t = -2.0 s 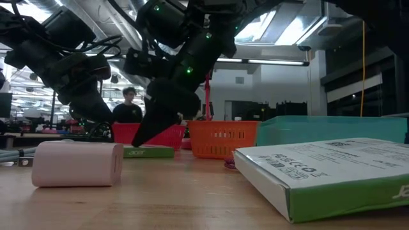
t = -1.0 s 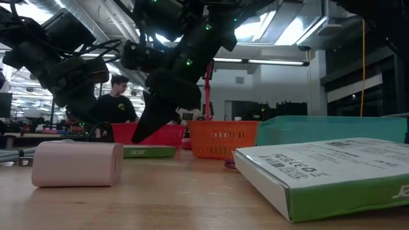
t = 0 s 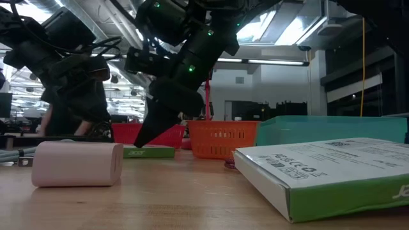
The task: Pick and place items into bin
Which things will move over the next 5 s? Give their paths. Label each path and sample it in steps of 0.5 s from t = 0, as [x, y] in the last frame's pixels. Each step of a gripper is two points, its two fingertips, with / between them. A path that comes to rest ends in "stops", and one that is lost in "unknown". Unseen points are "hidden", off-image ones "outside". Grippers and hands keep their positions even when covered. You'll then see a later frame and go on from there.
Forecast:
white and green Acer box: [139, 151] [136, 153] [134, 153] [134, 153] [134, 153] [134, 153] [134, 153] [133, 153] [128, 153] stops
grey coiled cable: [24, 153] [17, 153] [12, 153] [11, 153] [11, 153] [11, 153] [11, 153] [11, 153] [6, 153] stops
robot's left gripper: [110, 126]/[109, 120] [110, 126]/[110, 120] [110, 126]/[110, 120] [108, 129]/[107, 123] [112, 121]/[109, 111] [118, 133]/[115, 124] [115, 136]/[112, 128] [115, 136]/[112, 128] [116, 136]/[112, 128] [116, 135]/[113, 127] [113, 134]/[110, 124]
robot's right gripper: [139, 149]/[139, 149] [134, 150]/[134, 150] [131, 150]/[131, 150] [124, 138]/[124, 138] [122, 138]/[122, 138] [129, 141]/[129, 141] [129, 140]/[129, 140] [128, 148]/[128, 148] [126, 155]/[126, 155] stops

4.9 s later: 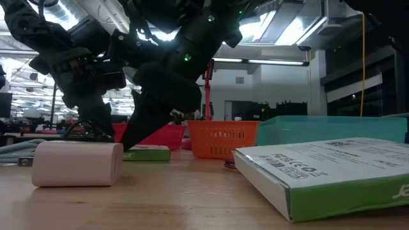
white and green Acer box: [128, 153] [128, 153] [127, 151] [126, 146] [132, 143] [132, 130] [127, 102] [122, 85] [136, 82] [150, 79] [153, 89]
robot's left gripper: [113, 134]/[109, 124] [109, 140]/[108, 129] [110, 152]/[109, 140] [105, 152]/[103, 137] [113, 142]/[111, 135] [114, 129]/[113, 125] [112, 96]/[110, 91] [102, 85]/[99, 80] [119, 85]/[118, 81] [129, 74]/[129, 70] [140, 86]/[140, 84]
robot's right gripper: [126, 158]/[126, 158] [126, 158]/[126, 158] [125, 158]/[125, 158] [124, 159]/[124, 159] [126, 163]/[126, 163] [133, 158]/[133, 158] [154, 105]/[154, 105] [162, 99]/[162, 99] [201, 58]/[201, 58] [220, 64]/[220, 64] [225, 75]/[225, 75]

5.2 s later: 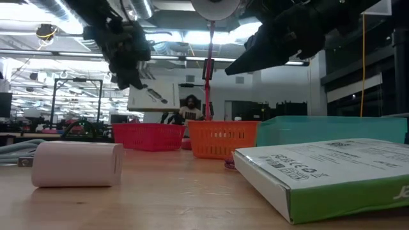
white and green Acer box: [153, 96] [148, 108] [145, 113] [146, 113] [145, 119] [147, 128] [148, 132] [149, 135] stops
robot's left gripper: [141, 91]/[140, 89] [137, 102]/[136, 101] [136, 104]/[135, 103] [138, 103]/[136, 102] [135, 111]/[133, 110] [140, 110]/[137, 108] [144, 111]/[141, 110] [146, 79]/[146, 78] [131, 67]/[131, 67] [86, 62]/[86, 62] [38, 86]/[37, 86]
robot's right gripper: [225, 75]/[225, 75] [242, 51]/[242, 51] [245, 53]/[245, 53] [245, 53]/[245, 53] [245, 53]/[245, 53] [246, 54]/[246, 54] [246, 54]/[246, 54] [246, 54]/[246, 54] [249, 53]/[249, 53] [253, 49]/[253, 49] [253, 49]/[253, 49]

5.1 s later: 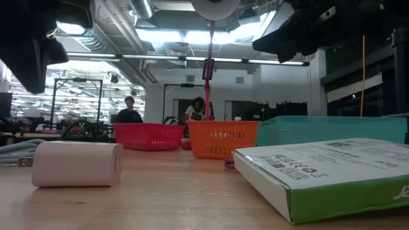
grey coiled cable: [6, 153] [6, 153] [6, 153] [6, 153] [5, 146] [30, 104] [96, 42] [139, 37] [166, 44] [189, 54] [199, 55]
robot's left gripper: [36, 94]/[34, 93] [3, 108]/outside outside outside outside [19, 105]/[15, 104] [99, 51]/[98, 50] [147, 40]/[145, 39] [168, 50]/[167, 49] [194, 62]/[194, 61] [204, 63]/[204, 62]
robot's right gripper: [253, 49]/[253, 49] [254, 50]/[254, 50] [255, 55]/[255, 55] [254, 55]/[254, 55] [253, 57]/[253, 57] [253, 57]/[253, 57] [253, 57]/[253, 57] [254, 61]/[253, 61] [244, 45]/[239, 52] [218, 41]/[217, 47] [196, 45]/[198, 50]

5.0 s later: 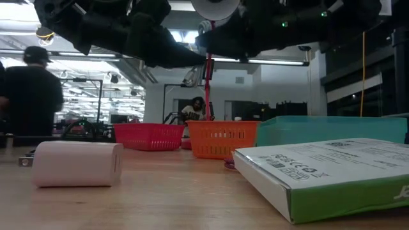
grey coiled cable: [199, 55] [199, 55] [207, 53] [231, 56] [268, 66] [293, 78] [313, 89] [318, 110] [315, 119] [313, 129] hidden
robot's left gripper: [204, 63]/[204, 62] [204, 62]/[203, 62] [203, 63]/[201, 62] [170, 54]/[170, 54] [152, 61]/[152, 61] stops
robot's right gripper: [196, 45]/[198, 50] [197, 48]/[197, 48] [202, 48]/[202, 48] [225, 54]/[225, 54] [267, 65]/[267, 65] [291, 81]/[291, 81] [310, 90]/[310, 90] [309, 112]/[310, 112] [309, 123]/[310, 123] [304, 122]/[308, 122] [290, 91]/[292, 93]

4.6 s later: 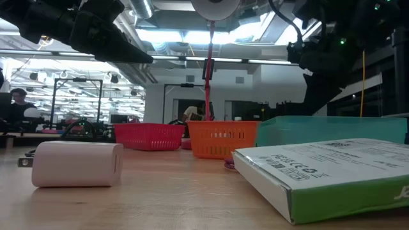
robot's left gripper: [152, 61]/[152, 61] [153, 61]/[152, 61] [153, 61]/[152, 61] [147, 59]/[147, 59] [140, 49]/[140, 49] [127, 34]/[127, 34] [122, 37]/[122, 37] [118, 34]/[118, 34] stops
robot's right gripper: [303, 120]/[306, 120] [291, 91]/[293, 93] [299, 72]/[299, 75] [330, 57]/[330, 58] [368, 67]/[368, 68] outside outside outside outside outside outside

